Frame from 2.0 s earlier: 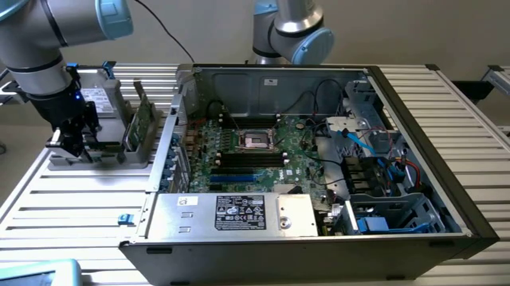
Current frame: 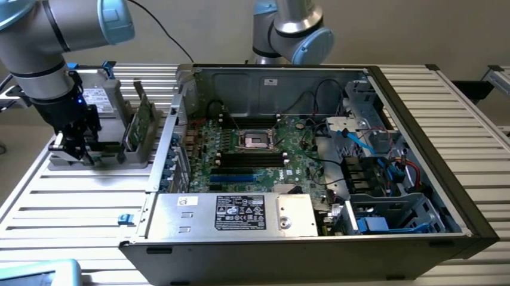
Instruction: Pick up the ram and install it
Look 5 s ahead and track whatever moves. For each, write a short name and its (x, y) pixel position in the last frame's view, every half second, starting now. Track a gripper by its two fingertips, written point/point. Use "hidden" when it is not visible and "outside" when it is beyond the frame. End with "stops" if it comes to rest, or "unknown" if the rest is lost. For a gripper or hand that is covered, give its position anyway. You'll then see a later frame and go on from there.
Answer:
green RAM stick: (86, 156) (86, 156) (86, 156) (85, 154) (81, 150) (76, 143) (70, 137) (64, 129) (59, 120) (57, 112) (56, 105)
gripper: (95, 151)/(87, 164) (94, 151)/(88, 162) (92, 155)/(90, 158) (91, 155)/(90, 156) (87, 148)/(86, 149) (82, 141)/(81, 142) (78, 134)/(77, 135) (73, 126)/(72, 127) (69, 118)/(68, 119) (67, 110)/(66, 111) (66, 102)/(66, 104)

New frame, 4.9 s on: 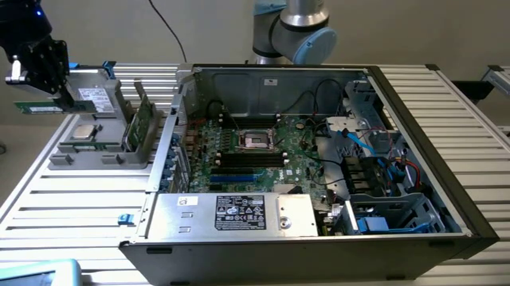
green RAM stick: (56, 106) (59, 101) (63, 95) (70, 91) (80, 88) (91, 86) (102, 85) (113, 82) (125, 80) (137, 79) (150, 78)
gripper: (66, 104)/(65, 105) (69, 97)/(68, 99) (74, 92)/(73, 93) (81, 86)/(80, 87) (92, 84)/(91, 85) (103, 82)/(102, 83) (113, 80)/(113, 81) (124, 77)/(123, 78) (137, 76)/(136, 77) (149, 74)/(149, 75) (163, 73)/(163, 74)

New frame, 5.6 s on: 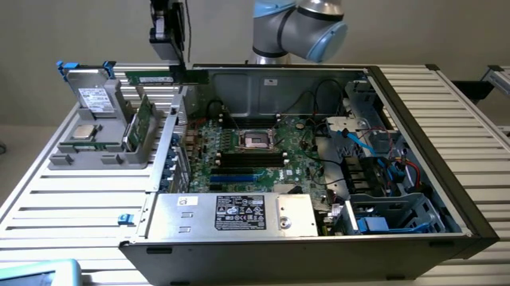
green RAM stick: (167, 78) (181, 78) (195, 78) (209, 77) (222, 76) (233, 74) (241, 74) (248, 75) stops
gripper: (180, 73)/(180, 74) (194, 73)/(194, 74) (208, 73)/(207, 74) (221, 73)/(221, 74) (235, 72)/(235, 73) (245, 70)/(245, 71) (254, 68)/(254, 69) (259, 70)/(259, 71) stops

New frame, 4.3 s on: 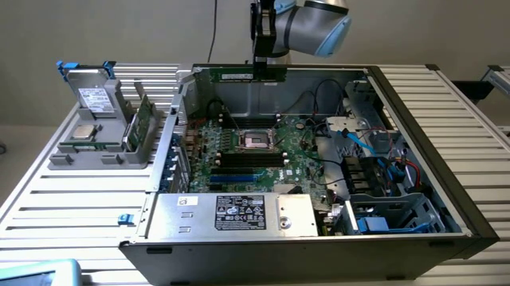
green RAM stick: (248, 75) (248, 76) (248, 78) (248, 79) (248, 81) (249, 85) (250, 89) (250, 93) (250, 97) (251, 102) (251, 107)
gripper: (259, 70)/(259, 71) (259, 70)/(259, 71) (259, 71)/(259, 72) (259, 73)/(259, 74) (259, 77)/(259, 78) (260, 81)/(260, 82) (260, 84)/(260, 85) (260, 89)/(260, 90) (260, 93)/(261, 94) (261, 97)/(261, 98) (261, 103)/(261, 104)

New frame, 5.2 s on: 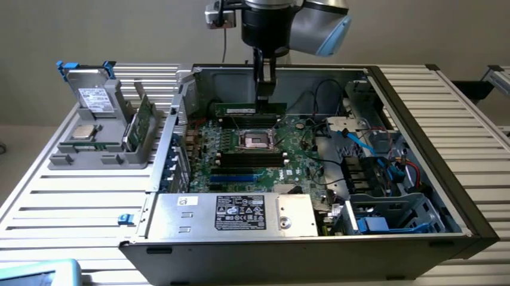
green RAM stick: (251, 109) (251, 113) (252, 116) (253, 119) (253, 123) (253, 127) (253, 131) (253, 134) (253, 137) (253, 141) (253, 144)
gripper: (261, 105)/(261, 106) (261, 109)/(261, 110) (261, 112)/(261, 113) (262, 115)/(262, 116) (262, 118)/(263, 119) (262, 122)/(263, 123) (262, 127)/(263, 128) (262, 130)/(262, 131) (262, 134)/(262, 135) (262, 137)/(262, 138) (262, 140)/(262, 141)

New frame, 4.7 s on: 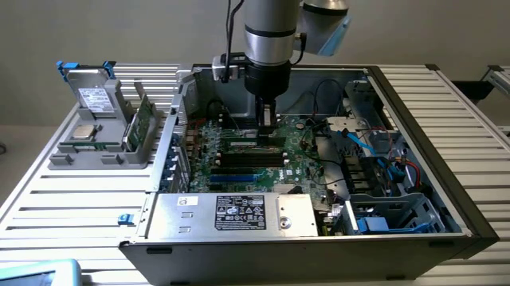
green RAM stick: (253, 142) (253, 145) (253, 147) (253, 150) (253, 153) stops
gripper: (262, 138)/(262, 139) (262, 140)/(262, 142) (262, 143)/(262, 144) (262, 147)/(262, 148) (261, 148)/(262, 149) stops

